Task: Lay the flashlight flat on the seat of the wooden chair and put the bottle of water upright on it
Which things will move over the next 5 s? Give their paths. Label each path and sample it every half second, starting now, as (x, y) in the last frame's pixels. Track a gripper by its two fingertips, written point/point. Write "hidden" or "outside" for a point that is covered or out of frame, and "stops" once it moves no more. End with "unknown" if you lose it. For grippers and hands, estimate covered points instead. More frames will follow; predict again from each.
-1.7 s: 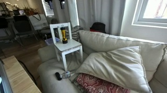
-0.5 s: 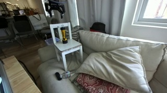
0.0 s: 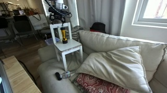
gripper: (62, 26)/(53, 25) (63, 26)/(54, 25) (61, 29)/(53, 28) (63, 32)/(55, 32) (64, 32)/(57, 32) (66, 33)/(59, 32) (67, 32)/(60, 32) (67, 33)/(61, 32) (67, 34)/(63, 33) (67, 34)/(64, 33) (63, 34)/(60, 33)

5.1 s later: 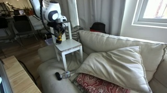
yellow and black flashlight: (60, 36) (61, 37) (62, 38) (63, 39) (63, 40) stops
gripper: (62, 34)/(59, 33) (63, 36)/(60, 35) (65, 36)/(62, 35) (66, 38)/(64, 37) (67, 40)/(65, 39) (67, 42)/(65, 40) (68, 42)/(64, 39) (69, 37)/(65, 35) (65, 36)/(60, 34) stops

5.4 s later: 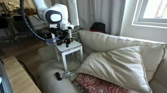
clear plastic water bottle: (68, 74) (68, 74) (68, 74) (68, 74) (68, 74) (68, 74) (68, 74) (68, 74) (69, 73) (70, 71) (71, 69)
gripper: (67, 47)/(62, 44) (64, 63)/(59, 58) (64, 66)/(59, 60) (62, 67)/(58, 62) (65, 70)/(60, 66) (69, 74)/(63, 70) (71, 76)/(66, 72) (71, 77)/(68, 74) (71, 75)/(68, 72) (70, 74)/(69, 70) (70, 70)/(69, 66)

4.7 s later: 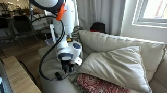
clear plastic water bottle: (70, 70) (71, 68) (71, 65) (72, 60) (72, 56) (73, 53) (72, 47) (71, 42) (69, 40) (67, 39) (66, 39)
gripper: (70, 72)/(69, 68) (70, 70)/(69, 66) (71, 69)/(70, 65) (71, 63)/(71, 59) (70, 62)/(70, 57) (71, 59)/(71, 55) (70, 48)/(72, 44) (71, 45)/(72, 41) (66, 41)/(68, 38) (65, 40)/(68, 37) (63, 40)/(66, 37)

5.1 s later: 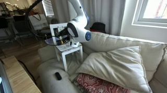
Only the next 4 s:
gripper: (62, 40)/(66, 37) (62, 40)/(65, 38) (63, 40)/(68, 39) (65, 42)/(72, 39) (72, 45)/(78, 40) (72, 40)/(75, 32) (66, 34)/(65, 25) (62, 26)/(57, 17) (62, 22)/(55, 14)

